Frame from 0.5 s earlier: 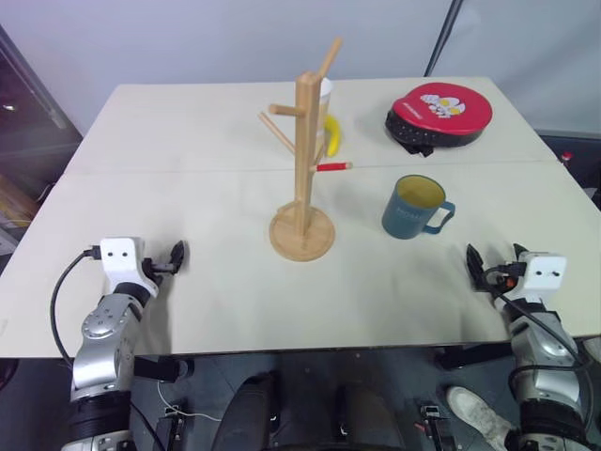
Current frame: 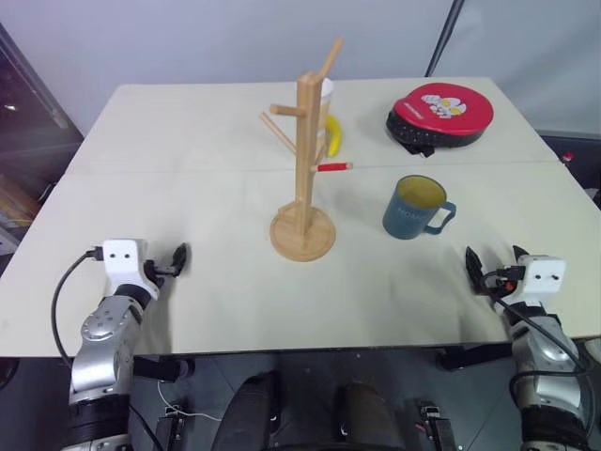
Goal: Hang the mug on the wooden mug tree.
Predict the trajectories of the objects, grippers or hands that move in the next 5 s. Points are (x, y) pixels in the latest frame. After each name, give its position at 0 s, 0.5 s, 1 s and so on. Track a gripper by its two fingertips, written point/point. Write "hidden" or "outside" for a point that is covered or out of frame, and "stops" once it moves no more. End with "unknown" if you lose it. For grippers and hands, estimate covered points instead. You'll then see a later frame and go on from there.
blue mug with yellow interior: (416, 207) (416, 207) (416, 207) (416, 208) (418, 212) (419, 215) (358, 226) (344, 208) (332, 202) (325, 204) (331, 203)
left gripper: (132, 243)/(184, 242) (199, 247)/(238, 264) (265, 250)/(293, 286) (293, 248)/(316, 290) (293, 250)/(316, 293) (293, 253)/(316, 296) (281, 241)/(304, 281) (269, 227)/(293, 268) (268, 218)/(295, 258) (269, 213)/(295, 255) (269, 210)/(298, 249)
right gripper: (468, 246)/(513, 245) (454, 238)/(498, 235) (439, 229)/(483, 224) (433, 221)/(471, 217) (438, 221)/(460, 217) (443, 220)/(450, 217) (375, 193)/(377, 185) (358, 167)/(360, 159) (341, 164)/(344, 156) (332, 169)/(334, 156) (362, 156)/(380, 116)

